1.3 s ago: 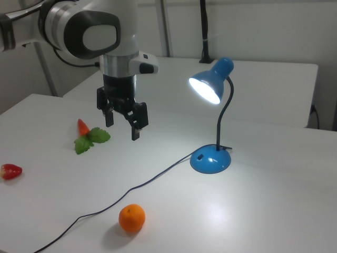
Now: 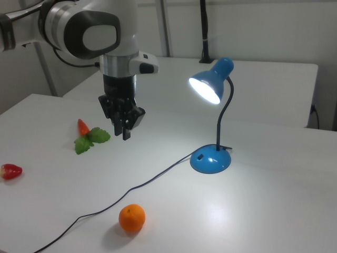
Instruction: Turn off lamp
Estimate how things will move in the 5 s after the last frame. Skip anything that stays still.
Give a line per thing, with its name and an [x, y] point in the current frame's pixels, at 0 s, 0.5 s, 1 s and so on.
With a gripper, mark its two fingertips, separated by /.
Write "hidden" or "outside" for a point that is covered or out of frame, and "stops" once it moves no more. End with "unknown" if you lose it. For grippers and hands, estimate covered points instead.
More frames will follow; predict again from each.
gripper: [130, 138]/[122, 134] [135, 136]/[133, 135] [161, 138]/[159, 137] [182, 149]/[180, 148] [195, 146]/[194, 145] [204, 149]/[202, 148] [205, 151]/[203, 150] [206, 155]/[204, 153] stops

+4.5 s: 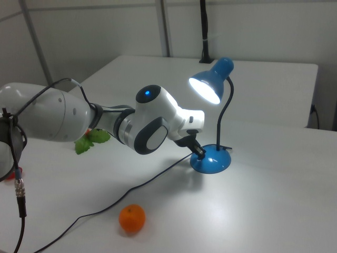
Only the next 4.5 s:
gripper: [206, 157]/[205, 155] [204, 155]/[203, 154] [204, 156]/[202, 155] [203, 156]/[201, 155] [202, 156]/[201, 155] [198, 161]/[197, 160] [197, 163]/[195, 162] [176, 158]/[174, 156] [154, 150]/[141, 142] [149, 146]/[127, 134]

